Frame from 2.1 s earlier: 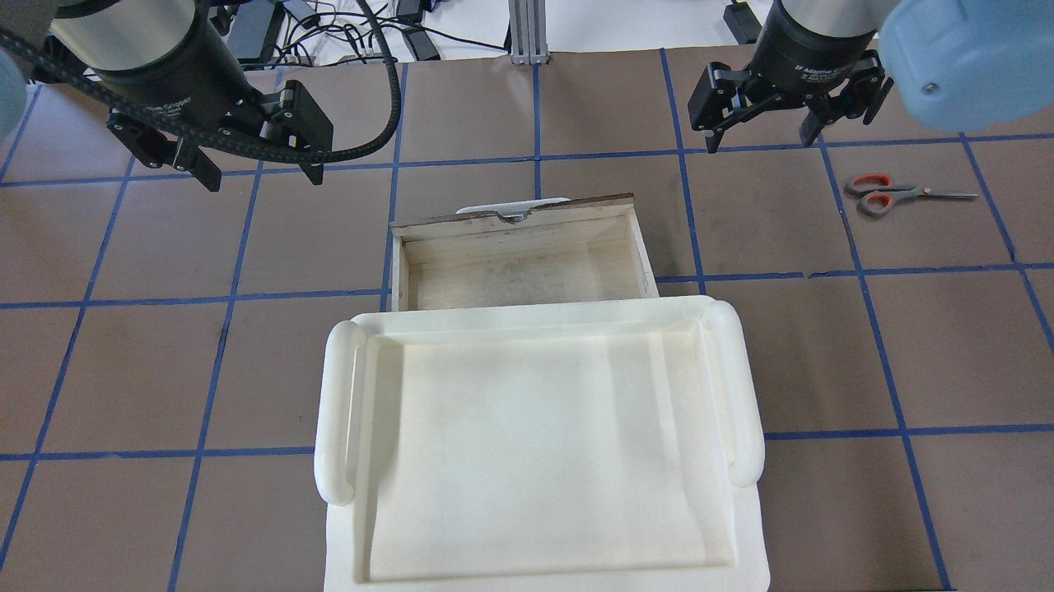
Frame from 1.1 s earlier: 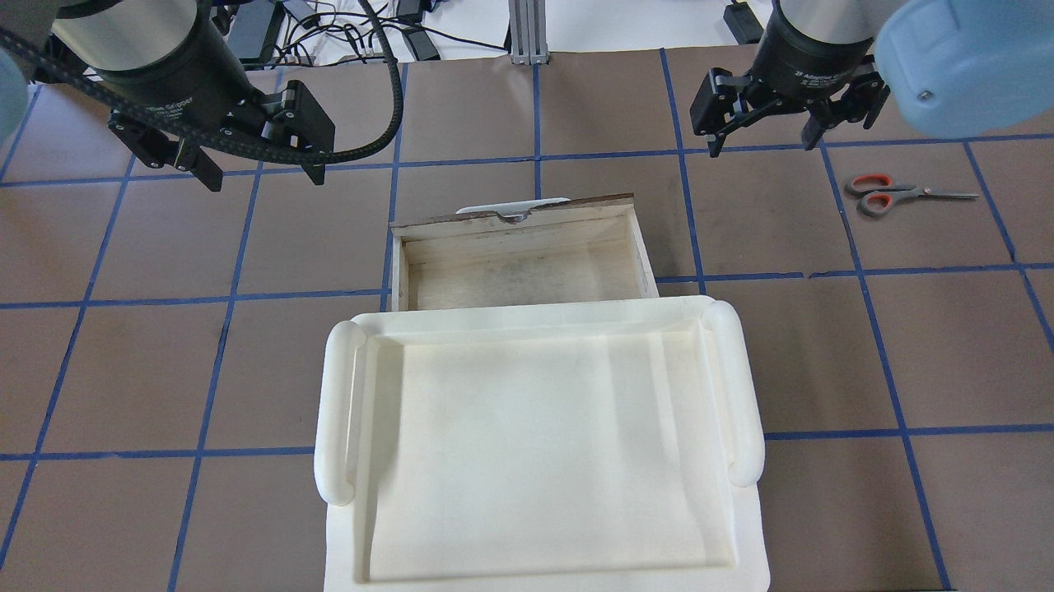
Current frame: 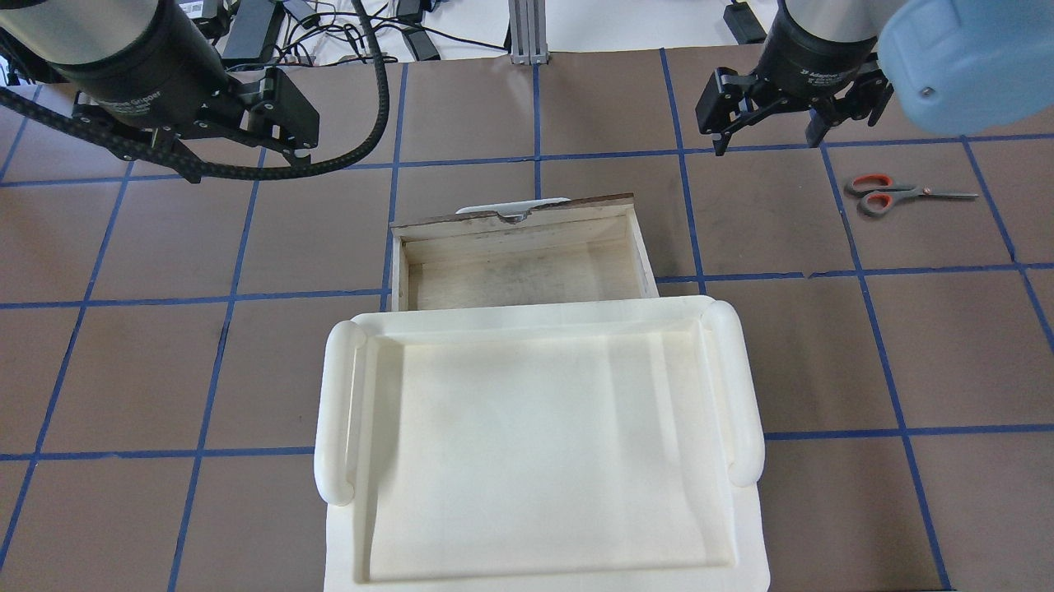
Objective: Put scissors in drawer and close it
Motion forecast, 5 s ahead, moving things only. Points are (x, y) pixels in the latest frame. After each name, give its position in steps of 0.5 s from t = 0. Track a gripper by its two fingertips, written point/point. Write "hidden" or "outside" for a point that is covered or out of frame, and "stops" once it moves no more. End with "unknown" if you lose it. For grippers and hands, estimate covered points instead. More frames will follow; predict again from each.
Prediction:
robot's left gripper: (204, 174)/(304, 167) (228, 179)/(322, 171) (243, 179)/(332, 173) (247, 164)/(335, 158) stops
robot's right gripper: (721, 148)/(807, 140) (760, 143)/(843, 130) (785, 143)/(866, 126) (805, 143)/(884, 124) (851, 150)/(920, 126) (880, 162)/(928, 127) (903, 175)/(924, 127) (919, 189)/(928, 140) (919, 194)/(917, 145) (917, 195)/(907, 145) (917, 209)/(906, 162)

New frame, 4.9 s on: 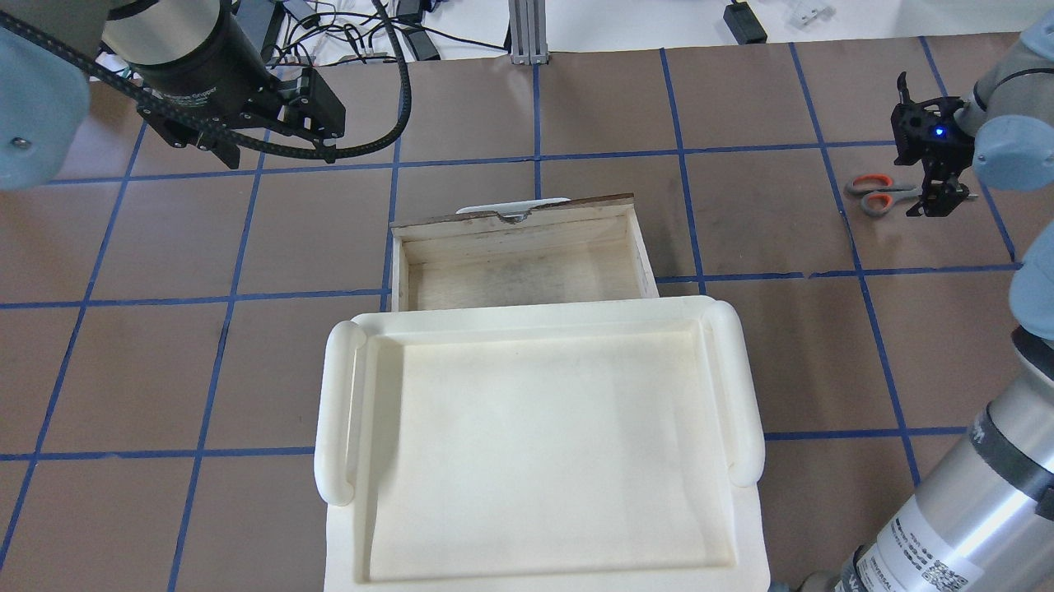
orange and grey scissors: (901, 194) (901, 194) (901, 194) (903, 198) (910, 194) (897, 161) (839, 140) (719, 151) (603, 195) (543, 240) (527, 263)
robot's right gripper: (917, 208)/(906, 160) (917, 215)/(906, 169) (919, 217)/(908, 173) (919, 210)/(912, 182) (921, 201)/(917, 183) (921, 167)/(916, 146) (850, 149)/(845, 127) (729, 162)/(728, 138) (610, 211)/(615, 187) (552, 255)/(556, 231) (528, 283)/(530, 259)

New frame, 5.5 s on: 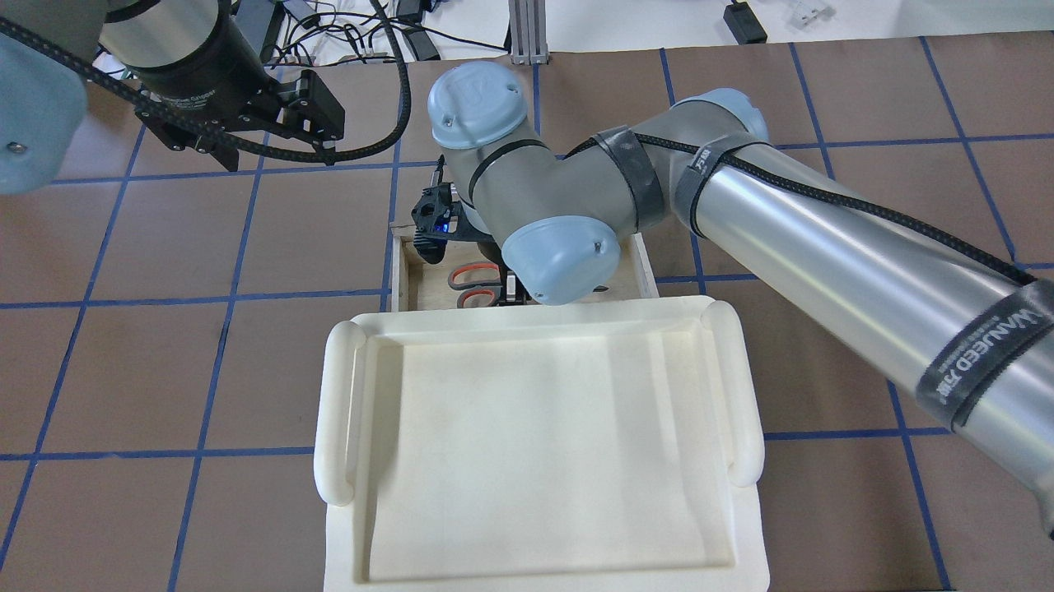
robot's left gripper: (240, 163)/(328, 157) (239, 163)/(328, 157) (239, 163)/(327, 156) (241, 163)/(329, 157) (260, 173)/(344, 168) (313, 175)/(391, 170) (405, 171)/(475, 164) (450, 160)/(514, 152) (471, 175)/(531, 167) (479, 189)/(536, 182) (488, 213)/(544, 209)
robot's right gripper: (527, 302)/(528, 278) (520, 295)/(523, 258) (544, 259)/(558, 196) (609, 194)/(655, 142) (697, 184)/(767, 156) (725, 182)/(804, 167) (734, 187)/(816, 172) stops

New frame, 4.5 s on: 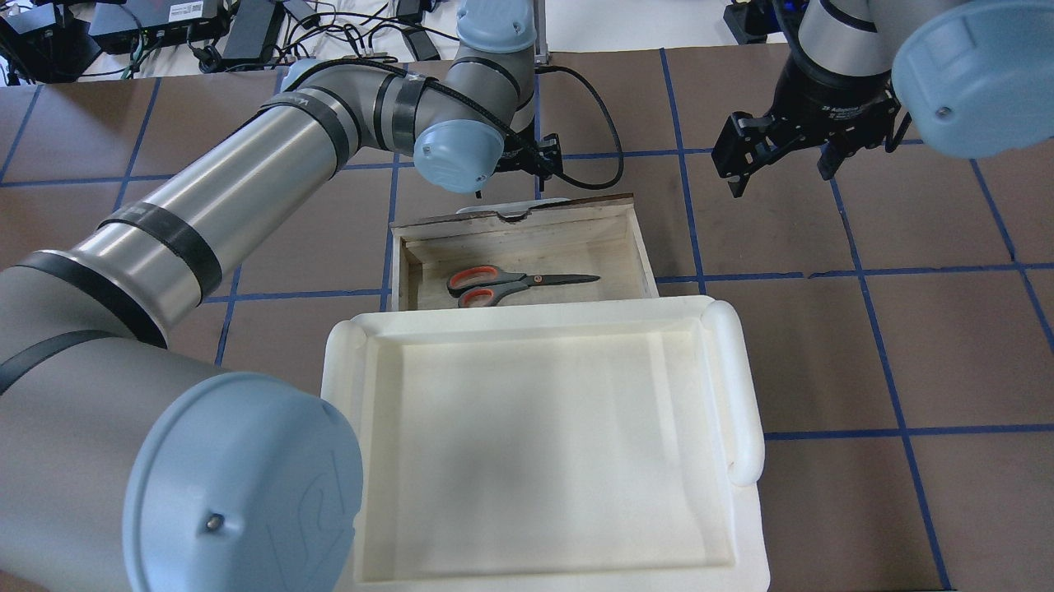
wooden drawer with white handle: (520, 265) (520, 265) (522, 266) (522, 266) (524, 268) (525, 270) (525, 280) (526, 293) (527, 310) (525, 328) (529, 344)
robot's left gripper: (480, 190)/(537, 184) (488, 214)/(544, 210) (489, 224)/(545, 220) (491, 223)/(548, 220) (496, 218)/(553, 214) (495, 217)/(554, 213) (492, 222)/(553, 218) (491, 231)/(553, 228) (493, 248)/(557, 245) (488, 273)/(552, 271) (488, 294)/(553, 293)

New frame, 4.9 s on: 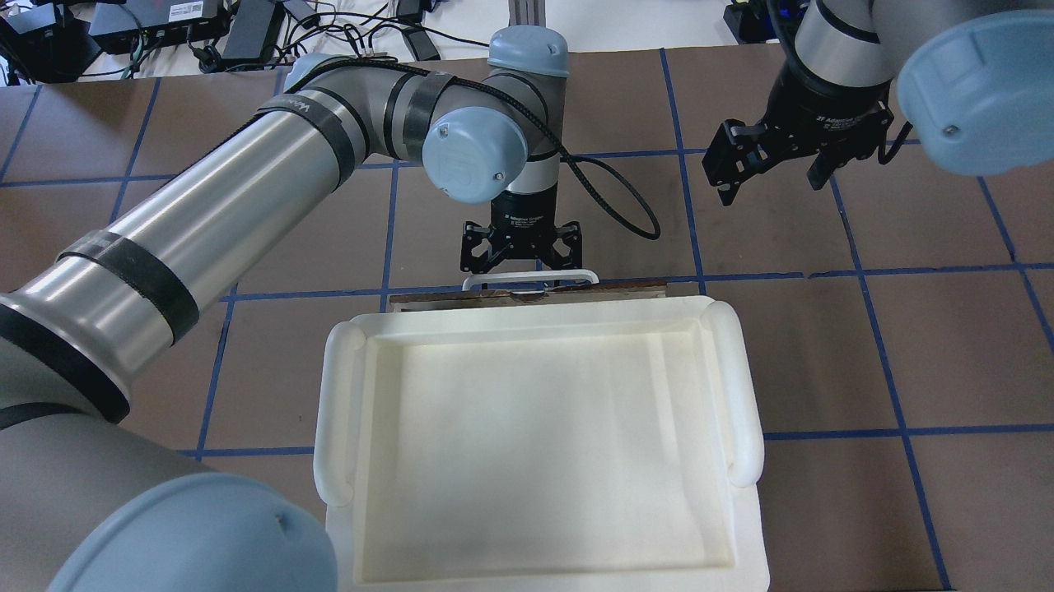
robot's left gripper: (487, 291)/(551, 290) (492, 306)/(558, 307) (484, 323)/(551, 324) (482, 314)/(550, 314) (457, 237)/(528, 235) (434, 191)/(510, 195) (418, 234)/(495, 238) (393, 202)/(470, 202) (322, 206)/(401, 206) (273, 227)/(359, 225) (267, 259)/(353, 261)

